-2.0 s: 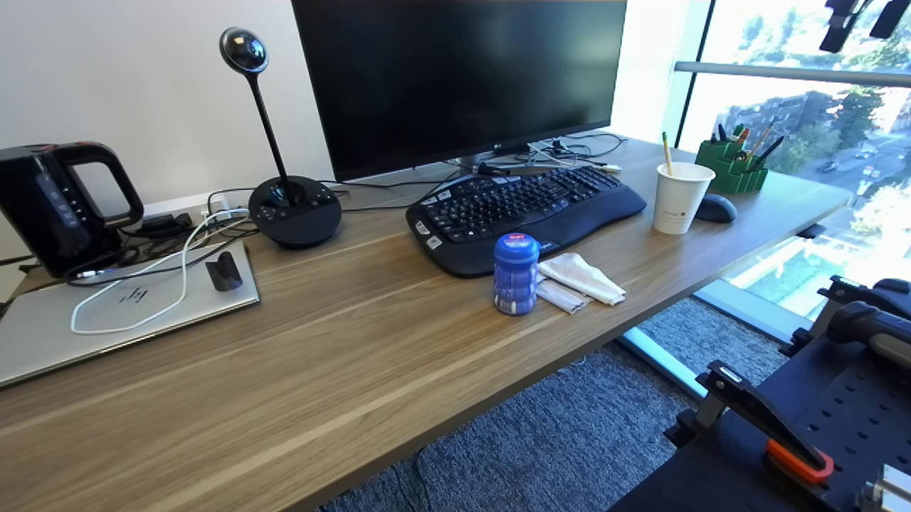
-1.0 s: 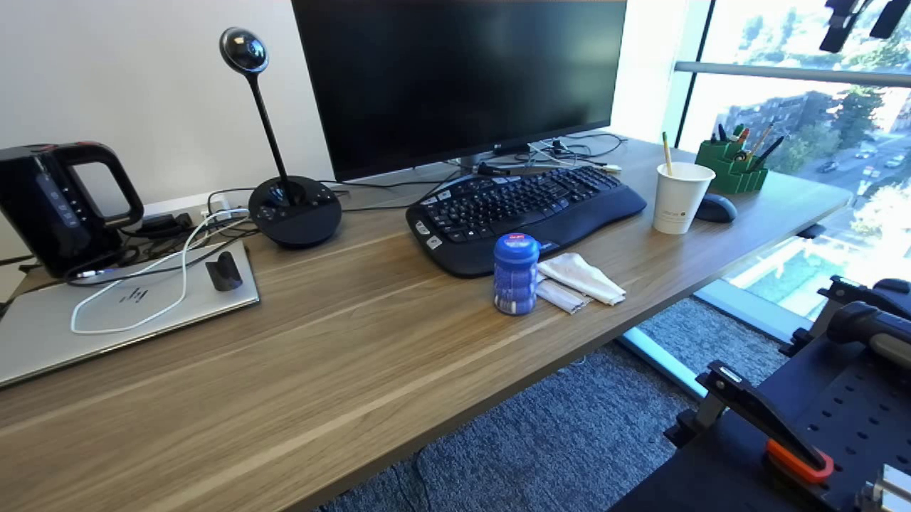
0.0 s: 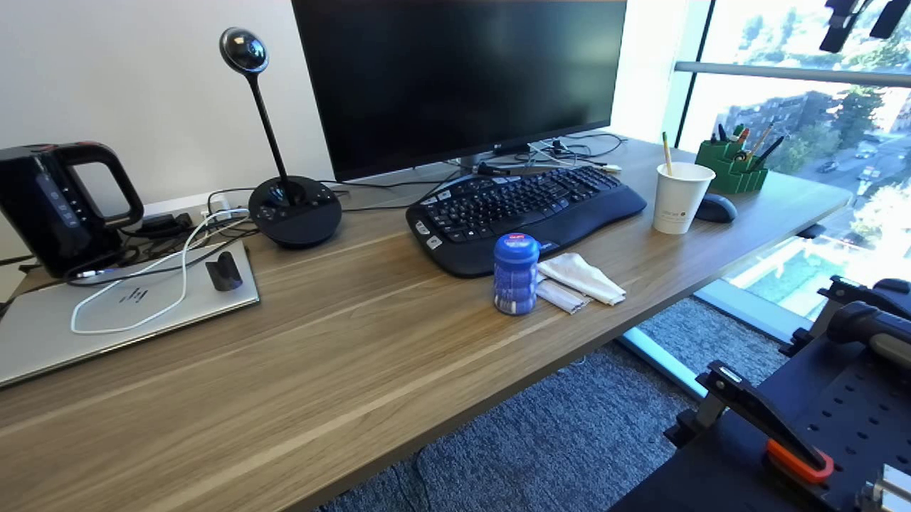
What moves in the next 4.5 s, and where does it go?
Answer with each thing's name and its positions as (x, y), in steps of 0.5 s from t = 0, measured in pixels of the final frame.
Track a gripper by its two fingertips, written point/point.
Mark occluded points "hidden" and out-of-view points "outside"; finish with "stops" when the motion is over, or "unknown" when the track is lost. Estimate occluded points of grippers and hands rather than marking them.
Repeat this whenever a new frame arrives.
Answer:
gripper: (877, 38)/(830, 52) (877, 38)/(830, 52) (877, 38)/(830, 52) (876, 39)/(829, 53) (869, 54)/(825, 63) (852, 62)/(814, 70) (852, 64)/(814, 72) (845, 68)/(809, 76) (829, 83)/(795, 93) (833, 104)/(802, 116)

